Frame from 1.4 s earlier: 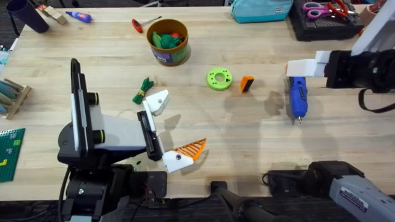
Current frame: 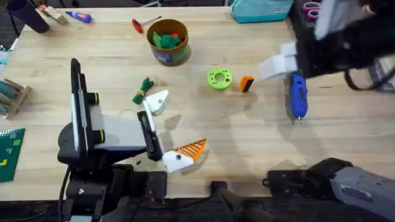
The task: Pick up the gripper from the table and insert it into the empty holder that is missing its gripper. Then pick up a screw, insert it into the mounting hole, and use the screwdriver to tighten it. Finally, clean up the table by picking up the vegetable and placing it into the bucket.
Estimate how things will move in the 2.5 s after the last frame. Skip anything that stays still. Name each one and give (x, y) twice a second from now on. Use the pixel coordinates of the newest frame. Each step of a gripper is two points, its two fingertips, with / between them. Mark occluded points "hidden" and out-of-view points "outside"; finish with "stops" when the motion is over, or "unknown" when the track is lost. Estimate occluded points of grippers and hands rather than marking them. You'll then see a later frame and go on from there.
robot's right gripper: (269, 71)/(305, 63) (251, 69)/(285, 66) (240, 77)/(271, 76) (236, 78)/(264, 77) stops

